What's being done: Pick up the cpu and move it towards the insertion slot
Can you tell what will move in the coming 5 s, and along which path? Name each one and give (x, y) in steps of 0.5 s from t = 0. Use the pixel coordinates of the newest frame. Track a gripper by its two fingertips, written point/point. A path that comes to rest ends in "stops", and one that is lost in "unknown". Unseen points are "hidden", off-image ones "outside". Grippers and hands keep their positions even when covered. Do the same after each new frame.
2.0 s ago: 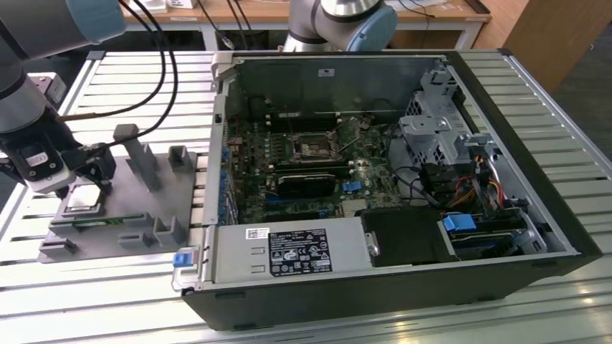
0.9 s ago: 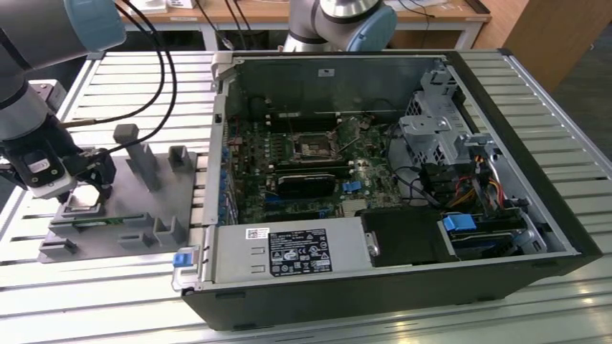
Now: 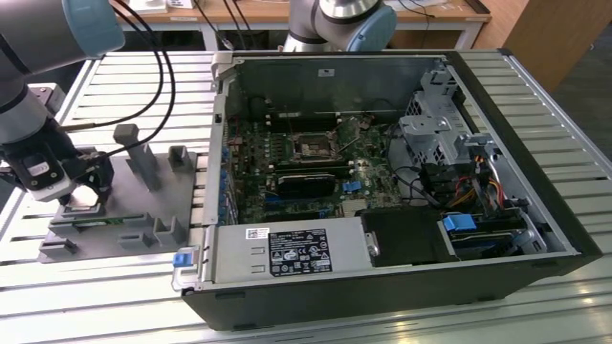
silver square CPU: (84, 197) (84, 197) (84, 197) (84, 197) (81, 193) (77, 190) (75, 187) (73, 186) stops
gripper: (105, 196)/(66, 200) (103, 197)/(69, 200) (102, 198)/(71, 200) (100, 197)/(72, 200) (97, 194)/(68, 196) (95, 191)/(65, 193) (93, 188)/(63, 191) (92, 187)/(61, 190) stops

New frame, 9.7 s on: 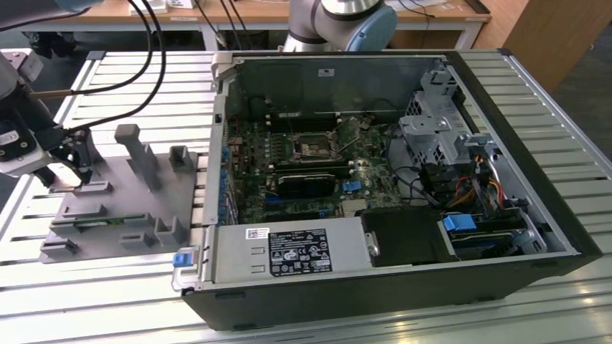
silver square CPU: (65, 177) (64, 176) (63, 175) (62, 174) (61, 173) (60, 172) (59, 171) (58, 169) (56, 167) (54, 165) (52, 163)
gripper: (84, 179)/(53, 181) (84, 178)/(52, 180) (83, 176)/(51, 179) (82, 176)/(50, 178) (82, 175)/(50, 178) (81, 175)/(49, 177) (80, 173)/(48, 176) (78, 171)/(46, 174) (77, 170)/(44, 172) (75, 168)/(42, 170) (73, 165)/(40, 168)

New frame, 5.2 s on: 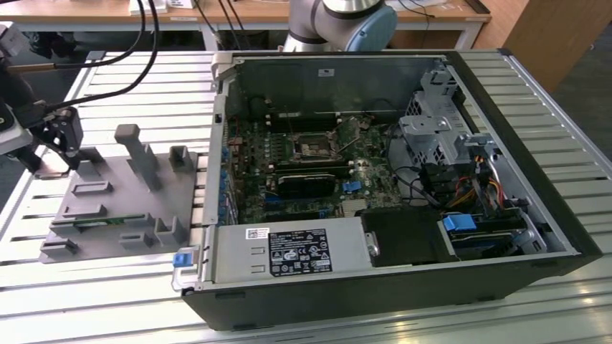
silver square CPU: (52, 162) (50, 160) (47, 158) (45, 155) (43, 153) (40, 150) (37, 147) (34, 144) (31, 141) (29, 139) (26, 136)
gripper: (73, 165)/(39, 167) (70, 162)/(37, 165) (68, 160)/(34, 162) (66, 157)/(32, 159) (64, 155)/(29, 157) (61, 151)/(26, 153) (59, 147)/(23, 150) (56, 145)/(20, 147) (54, 142)/(17, 144) (52, 139)/(15, 142) (49, 136)/(12, 139)

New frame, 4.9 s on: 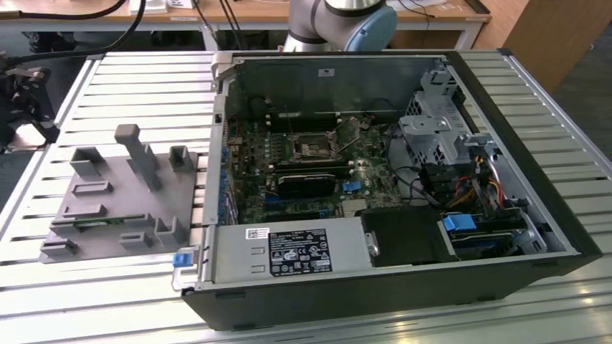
silver square CPU: (27, 137) (23, 133) (19, 129) (15, 123) (11, 118) (6, 112) (2, 105) (0, 101) (1, 99) (6, 99) (13, 99)
gripper: (50, 137)/(12, 139) (47, 134)/(9, 136) (44, 130)/(6, 132) (40, 125)/(1, 127) (35, 119)/outside (31, 113)/outside (26, 106)/outside (22, 101)/outside (24, 101)/outside (29, 100)/outside (37, 100)/outside

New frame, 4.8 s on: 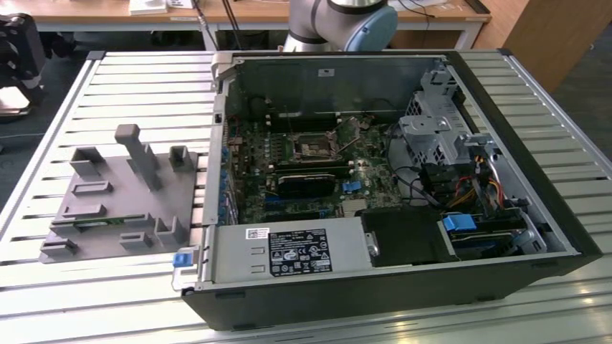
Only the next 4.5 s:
silver square CPU: (11, 99) (17, 99) (25, 99) (35, 99) (45, 99) (54, 99) (62, 98) (69, 98) (76, 98) (82, 98)
gripper: (34, 100)/outside (42, 100)/(0, 102) (49, 100)/(8, 102) (60, 100)/(18, 101) (69, 99)/(28, 101) (78, 99)/(37, 101) (86, 99)/(45, 100) (93, 98)/(53, 100) (99, 98)/(59, 100) (105, 98)/(65, 100)

